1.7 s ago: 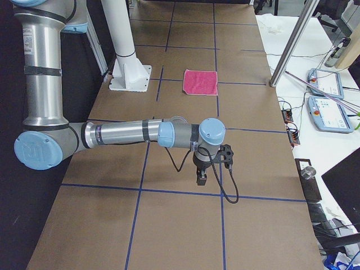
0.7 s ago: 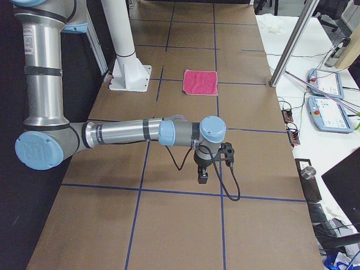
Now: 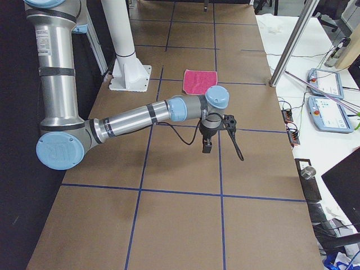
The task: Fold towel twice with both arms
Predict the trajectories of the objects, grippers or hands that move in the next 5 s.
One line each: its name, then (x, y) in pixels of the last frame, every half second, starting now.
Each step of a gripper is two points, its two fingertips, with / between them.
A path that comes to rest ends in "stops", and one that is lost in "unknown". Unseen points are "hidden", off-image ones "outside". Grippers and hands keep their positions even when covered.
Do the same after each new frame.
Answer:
robot's left gripper: (205, 8)/(204, 12) (202, 27)/(203, 32) (191, 47)/(194, 53) (181, 57)/(187, 63) (181, 63)/(189, 68) (184, 63)/(191, 69) (184, 64)/(191, 70) (183, 66)/(190, 72) (183, 67)/(189, 73) (184, 68)/(189, 73) (185, 70)/(187, 73)
robot's right gripper: (204, 135)/(205, 152) (205, 109)/(203, 122) (199, 90)/(195, 100) (187, 81)/(182, 90) (186, 81)/(181, 89) (191, 82)/(185, 91) stops

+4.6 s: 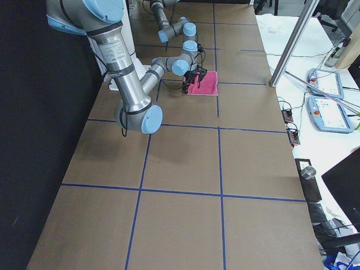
robot's left gripper: (184, 69)/(188, 73) (185, 70)/(187, 73) (186, 72)/(186, 72) (186, 72)/(186, 72) (186, 72)/(186, 72) (186, 72)/(187, 72) (187, 72)/(187, 72) (187, 72)/(187, 72) (187, 72)/(187, 72) (186, 71)/(186, 71) (183, 66)/(183, 66)
robot's right gripper: (192, 84)/(186, 93) (192, 84)/(186, 93) (192, 84)/(186, 92) (189, 85)/(183, 94) (187, 87)/(181, 94) (188, 86)/(182, 94) (187, 89)/(184, 93) (186, 90)/(185, 92) (186, 92)/(186, 92) (187, 88)/(187, 88) (185, 82)/(185, 82)

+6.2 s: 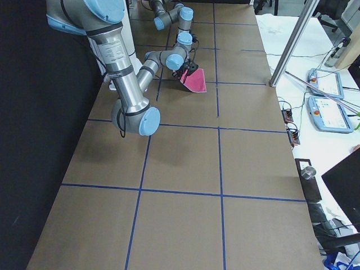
robot's left gripper: (177, 62)/(177, 62) (180, 60)/(180, 60) (183, 59)/(183, 60) (185, 63)/(185, 63) (188, 63)/(188, 63) (190, 66)/(191, 66) (194, 66)/(194, 66) (196, 65)/(196, 66) (196, 66)/(196, 66) (198, 64)/(204, 66) (202, 57)/(210, 61)
robot's right gripper: (179, 80)/(179, 80) (180, 80)/(180, 80) (184, 82)/(184, 82) (189, 82)/(189, 82) (192, 85)/(192, 85) (193, 88)/(193, 88) (195, 88)/(195, 88) (198, 89)/(198, 89) (199, 88)/(199, 88) (205, 86)/(201, 91) (216, 83)/(209, 92)

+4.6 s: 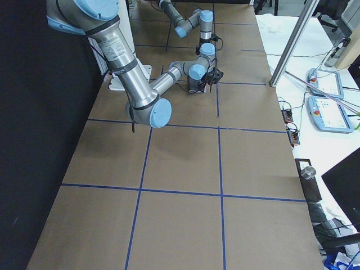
robot's left gripper: (199, 62)/(206, 65) (202, 55)/(209, 59) (200, 54)/(205, 58) (193, 61)/(197, 66) (192, 64)/(195, 70) (189, 66)/(193, 72) (189, 67)/(192, 72) (189, 68)/(191, 72) stops
robot's right gripper: (208, 85)/(202, 91) (217, 83)/(210, 93) (217, 93)/(213, 104) (222, 119)/(221, 132) (228, 152)/(231, 167) (228, 168)/(232, 185) stops

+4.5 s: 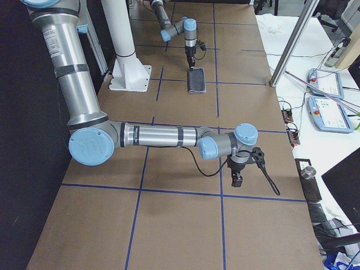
robot's left gripper: (189, 70)/(191, 71) (190, 70)/(190, 70) (190, 70)/(190, 70) (192, 70)/(192, 70) (193, 78)/(193, 78) (194, 83)/(194, 83) (192, 86)/(192, 86) (192, 88)/(192, 88) (196, 84)/(190, 90) (196, 77)/(187, 84) (201, 58)/(194, 65)

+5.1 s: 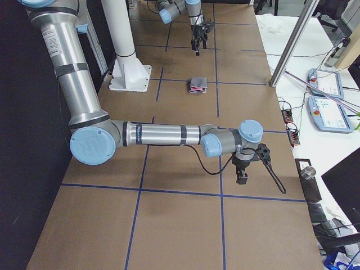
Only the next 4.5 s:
robot's left gripper: (204, 51)/(198, 57) (213, 26)/(209, 30) (218, 7)/(214, 12) outside/(216, 1) outside/(214, 2) outside/(212, 2) outside outside outside outside/(206, 1)
robot's right gripper: (234, 164)/(238, 182) (236, 161)/(240, 178) (236, 160)/(240, 178) (236, 159)/(239, 177) (230, 159)/(233, 178) (211, 159)/(213, 178) stops

